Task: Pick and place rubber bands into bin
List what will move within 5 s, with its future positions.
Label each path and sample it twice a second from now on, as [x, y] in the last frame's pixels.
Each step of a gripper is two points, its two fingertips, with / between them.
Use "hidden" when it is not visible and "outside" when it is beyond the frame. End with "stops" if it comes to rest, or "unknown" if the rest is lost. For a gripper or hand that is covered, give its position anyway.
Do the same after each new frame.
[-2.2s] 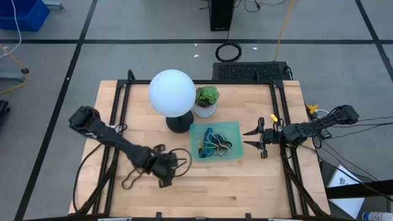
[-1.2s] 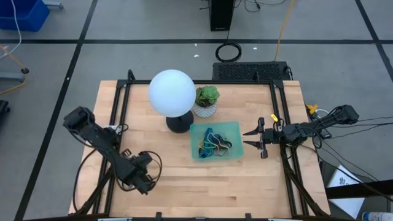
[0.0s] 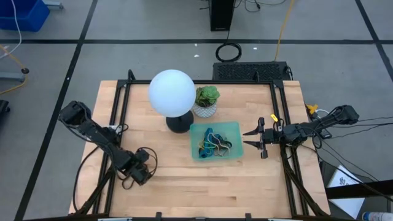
black rubber band: [131, 179] [131, 179] [144, 182] [187, 189] [193, 185] hidden hidden hidden hidden hidden hidden
robot's left gripper: [136, 167]/[140, 171] [139, 168]/[139, 169] [160, 179]/[160, 179] [189, 185]/[189, 186] [203, 185]/[203, 185] [228, 164]/[228, 164] [231, 140]/[231, 140] [227, 138]/[227, 138] [218, 138]/[218, 139] stops

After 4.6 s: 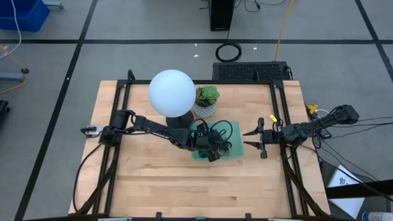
robot's left gripper: [217, 139]/[218, 140] [219, 139]/[219, 140] [218, 136]/[220, 143] [210, 140]/[212, 147] [200, 135]/[202, 143] [183, 123]/[184, 132] [160, 122]/[160, 131] [153, 126]/[153, 133] stops
robot's right gripper: [243, 142]/[243, 136] [243, 142]/[243, 136] [243, 142]/[243, 136] [243, 142]/[243, 136] [244, 141]/[243, 135] [244, 135]/[244, 129] [246, 133]/[246, 127] stops

